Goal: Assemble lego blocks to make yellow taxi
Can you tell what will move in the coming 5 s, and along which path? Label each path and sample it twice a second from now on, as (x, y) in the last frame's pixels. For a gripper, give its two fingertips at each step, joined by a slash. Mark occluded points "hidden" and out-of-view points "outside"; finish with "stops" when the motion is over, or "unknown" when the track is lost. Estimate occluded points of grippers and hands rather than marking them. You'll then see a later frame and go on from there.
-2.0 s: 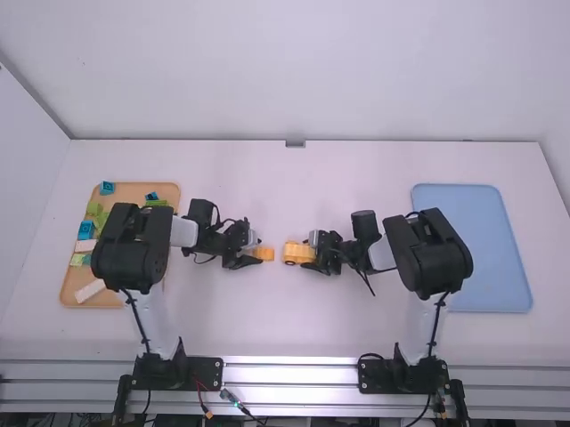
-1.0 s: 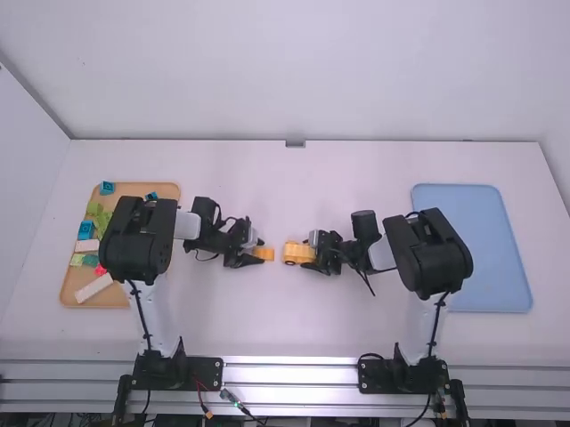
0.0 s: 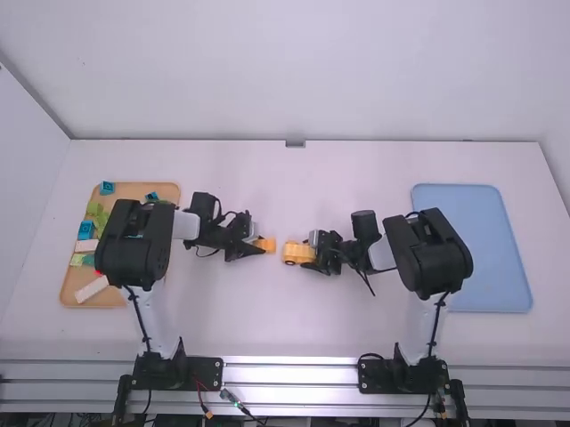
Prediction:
small yellow lego brick: (265, 245) (281, 238) (291, 240) (295, 241) stops
robot's left gripper: (265, 242)/(265, 251) (280, 233)/(280, 243) (295, 237)/(294, 247) (295, 237)/(295, 247) (295, 237)/(295, 247) (296, 235)/(296, 245) (296, 237)/(297, 246) (299, 239)/(299, 248) stops

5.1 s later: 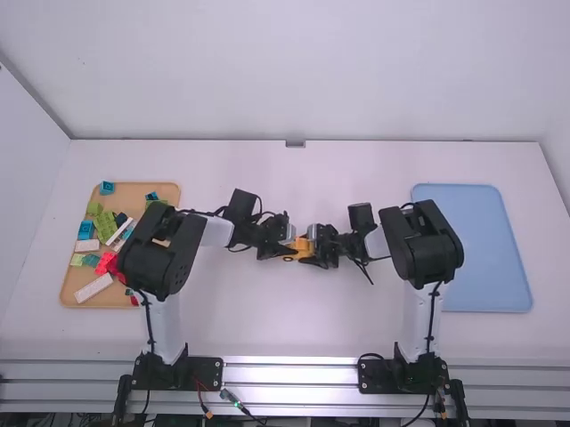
small yellow lego brick: (298, 244) (298, 244) (301, 238) (317, 212) (387, 201) hidden hidden hidden hidden (448, 234) (448, 234)
yellow lego car body: (297, 250) (297, 249) (301, 243) (316, 218) (384, 207) hidden hidden hidden hidden (441, 237) (441, 237)
robot's left gripper: (298, 242)/(297, 253) (293, 239)/(292, 255) (285, 227)/(285, 259) (241, 201)/(250, 228) (237, 200)/(249, 227) (236, 195)/(248, 223) (236, 197)/(249, 223) (238, 187)/(259, 205) (248, 182)/(278, 198) (217, 178)/(253, 191) (179, 200)/(207, 203)
robot's right gripper: (300, 258)/(300, 238) (299, 257)/(300, 238) (300, 257)/(300, 237) (303, 248)/(306, 230) (379, 201)/(397, 190) (444, 227)/(467, 226) (438, 231)/(475, 231) (420, 209)/(458, 207) (365, 205)/(401, 192) (354, 207)/(389, 194) (385, 247)/(410, 247)

